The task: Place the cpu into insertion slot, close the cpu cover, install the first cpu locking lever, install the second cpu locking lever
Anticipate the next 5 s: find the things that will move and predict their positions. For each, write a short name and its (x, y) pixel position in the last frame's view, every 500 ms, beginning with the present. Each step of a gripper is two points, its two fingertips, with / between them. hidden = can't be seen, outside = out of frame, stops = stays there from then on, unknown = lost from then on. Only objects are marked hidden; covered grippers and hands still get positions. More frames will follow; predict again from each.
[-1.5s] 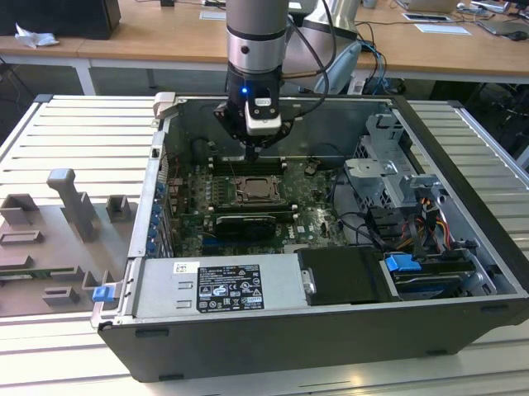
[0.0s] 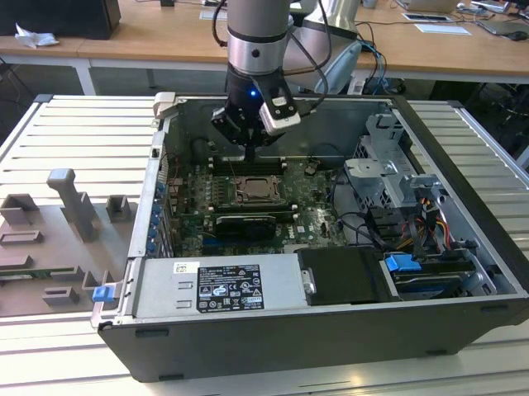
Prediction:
gripper: (250, 161)/(250, 161) (249, 161)/(249, 161) (247, 162)/(246, 162) (245, 162)/(245, 162) (245, 162)/(245, 162) (242, 162)/(242, 162) (240, 162)/(240, 162) (240, 162)/(239, 162) (240, 162)/(239, 162) (239, 162)/(238, 162) (231, 162)/(230, 162)

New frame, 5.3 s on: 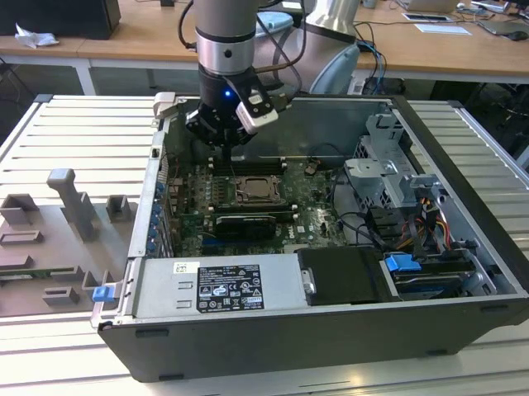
metal CPU locking lever: (231, 167) (231, 167) (231, 167) (231, 167) (231, 167) (233, 167) (234, 167) (237, 167) (241, 168) (246, 169) (251, 170)
gripper: (227, 162)/(227, 162) (223, 163)/(222, 163) (221, 162)/(220, 162) (220, 158)/(220, 158) (220, 158)/(220, 158) (221, 158)/(221, 158) (226, 159)/(226, 159) (232, 159)/(231, 159) (237, 160)/(237, 160) (243, 159)/(243, 159) (245, 160)/(245, 160)

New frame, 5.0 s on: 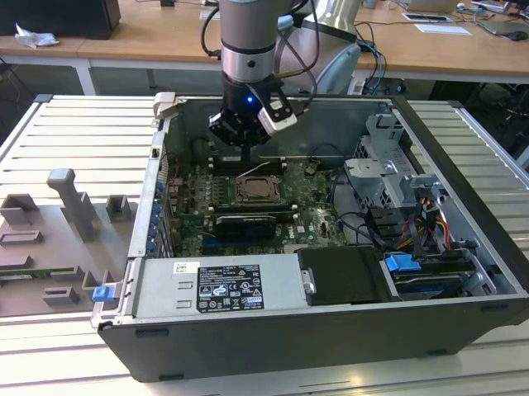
gripper: (245, 160)/(245, 160) (246, 161)/(246, 161) (248, 162)/(247, 162) (250, 165)/(250, 165) (251, 166)/(250, 166) (251, 165)/(251, 165) (252, 166)/(252, 166) (255, 166)/(255, 167) (259, 167)/(259, 167) (262, 169)/(262, 169) (264, 170)/(264, 170)

